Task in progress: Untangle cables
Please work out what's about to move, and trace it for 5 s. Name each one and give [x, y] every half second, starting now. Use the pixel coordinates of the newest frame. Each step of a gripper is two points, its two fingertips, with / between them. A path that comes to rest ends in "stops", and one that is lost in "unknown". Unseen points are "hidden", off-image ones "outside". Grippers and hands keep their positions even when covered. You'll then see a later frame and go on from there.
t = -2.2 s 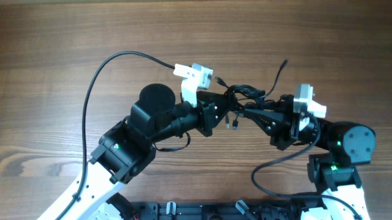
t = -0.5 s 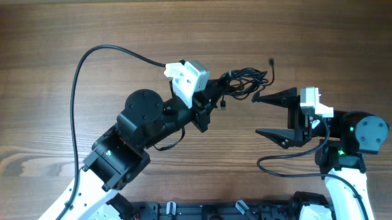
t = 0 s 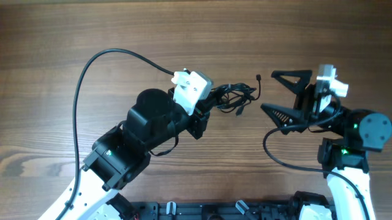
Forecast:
tangled black cable bundle: [236, 97] [243, 105] [248, 112] [249, 109] [251, 107] [252, 106] [253, 106] [254, 107] [253, 98] [249, 103] [236, 128]
robot's left gripper: [218, 95]/[218, 95] [229, 101]/[229, 102] [237, 103]/[237, 103] [235, 97]/[235, 98] [241, 103]/[241, 104] [247, 109]/[248, 109] [246, 105]/[246, 106] [240, 91]/[245, 98] [200, 80]/[231, 89] [191, 82]/[219, 86] [201, 93]/[211, 97]
robot's right gripper: [262, 103]/[273, 73] [268, 100]/[289, 71] [266, 113]/[279, 79] [265, 115]/[278, 82] [270, 101]/[281, 78] [270, 100]/[283, 76] [270, 99]/[272, 92] [265, 101]/[265, 100] [269, 81]/[270, 80] [267, 95]/[267, 94] [255, 118]/[255, 117]

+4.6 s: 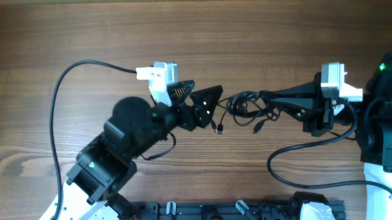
tangled black cable bundle: [248, 106] [233, 134] [233, 132] [233, 132] [233, 130] [233, 124] [231, 97] [235, 93] [230, 105] stops
robot's left gripper: [194, 82]/[220, 87] [205, 96]/[212, 101] [221, 117]/[223, 129] [213, 101]/[215, 115] [224, 114]/[225, 129] [230, 123]/[231, 127] [203, 91]/[213, 87] [183, 79]/[212, 84] [198, 74]/[221, 105] [219, 94]/[219, 94] [225, 96]/[226, 100]
robot's right gripper: [266, 99]/[266, 97] [248, 125]/[248, 123] [243, 122]/[243, 121] [243, 122]/[243, 121] [243, 119]/[243, 118] [243, 109]/[243, 108] [244, 89]/[244, 87] [246, 81]/[246, 80] [243, 93]/[243, 91] [242, 97]/[242, 96] [242, 102]/[242, 101]

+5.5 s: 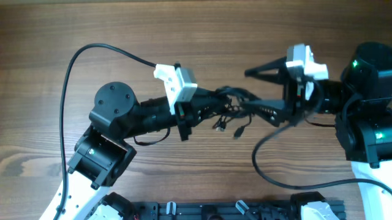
tangled black cable bundle: [232, 105] [216, 80] [222, 84] [228, 88] [229, 88] [231, 88] [234, 90] [235, 96] [232, 95] [228, 94] [227, 94]
robot's left gripper: [227, 97]/[227, 97] [207, 72]/[207, 72] [215, 78]/[215, 78] [226, 86]/[226, 86] [215, 81]/[215, 81] [225, 85]/[225, 85] [227, 88]/[228, 88] [227, 95]/[227, 95] [218, 91]/[218, 92] [212, 83]/[212, 83] [221, 96]/[221, 96]
robot's right gripper: [240, 100]/[246, 71] [246, 76]/[266, 54] [244, 78]/[262, 54] [243, 70]/[260, 49] [246, 69]/[267, 48] [250, 70]/[272, 49] [247, 71]/[268, 48] [273, 47]/[304, 36] [273, 57]/[304, 42] [248, 77]/[268, 49] [245, 76]/[265, 44]

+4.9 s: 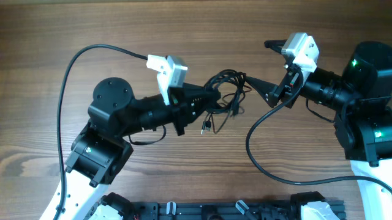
tangled black cable bundle: [226, 94] [230, 96] [234, 99] [238, 101] [221, 86] [221, 91] [231, 102] [237, 105] [235, 98] [234, 91] [236, 92]
robot's left gripper: [219, 93]/[219, 93] [221, 96]/[221, 96] [223, 96]/[223, 96] [232, 107]/[232, 107] [218, 97]/[218, 97] [208, 81]/[208, 81] [224, 106]/[224, 107] [230, 108]/[230, 108] [232, 115]/[232, 115] [223, 82]/[224, 82] [228, 89]/[229, 90]
robot's right gripper: [245, 76]/[265, 44] [246, 73]/[266, 41] [244, 74]/[267, 39] [264, 41]/[298, 19] [284, 46]/[323, 31] [265, 73]/[297, 45] [247, 103]/[267, 60] [245, 96]/[265, 54] [244, 98]/[264, 56] [253, 86]/[282, 46] [249, 93]/[273, 54]

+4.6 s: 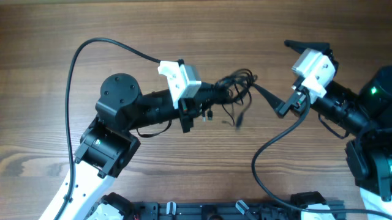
tangled black cable bundle: [233, 89] [234, 92] [232, 93] [245, 105] [251, 92] [252, 82] [252, 80] [246, 74] [235, 66] [246, 85] [251, 90]
robot's left gripper: [227, 90]/[227, 90] [228, 87]/[228, 87] [228, 92]/[228, 92] [245, 104]/[245, 106] [210, 65]/[235, 86] [216, 75]/[232, 76] [240, 79]/[243, 79] [233, 71]/[233, 71] [218, 60]/[218, 61] [231, 80]/[231, 80] [232, 78]/[232, 78]
robot's right gripper: [254, 82]/[284, 43] [248, 96]/[270, 56] [254, 112]/[276, 68] [253, 103]/[253, 101] [262, 79]/[263, 78] [262, 69]/[262, 68] [260, 68]/[261, 67] [262, 69]/[263, 68] [256, 83]/[270, 64] [252, 96]/[268, 60] [253, 113]/[261, 80]

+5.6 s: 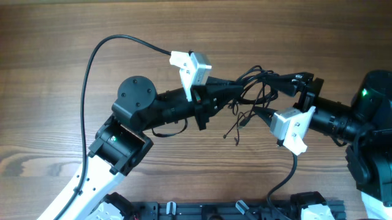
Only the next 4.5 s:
tangled black cable bundle: [255, 92] [254, 89] [251, 86] [244, 71] [240, 59] [235, 69] [248, 85] [244, 81] [236, 65] [243, 66]
robot's left gripper: [242, 87]/[242, 87] [246, 96]/[246, 97] [234, 78]/[234, 78] [221, 70]/[221, 70] [207, 60]/[207, 60] [220, 65]/[221, 66] [235, 82]/[235, 82] [230, 75]/[230, 75] [214, 65]/[214, 65] [224, 66]/[224, 66]
robot's right gripper: [254, 106]/[260, 79] [254, 98]/[258, 76] [258, 86]/[258, 86] [292, 45]/[293, 45] [332, 51]/[336, 59] [275, 68]/[316, 46] [255, 83]/[272, 53] [259, 73]/[259, 72] [338, 49]/[339, 49] [279, 62]/[321, 47]

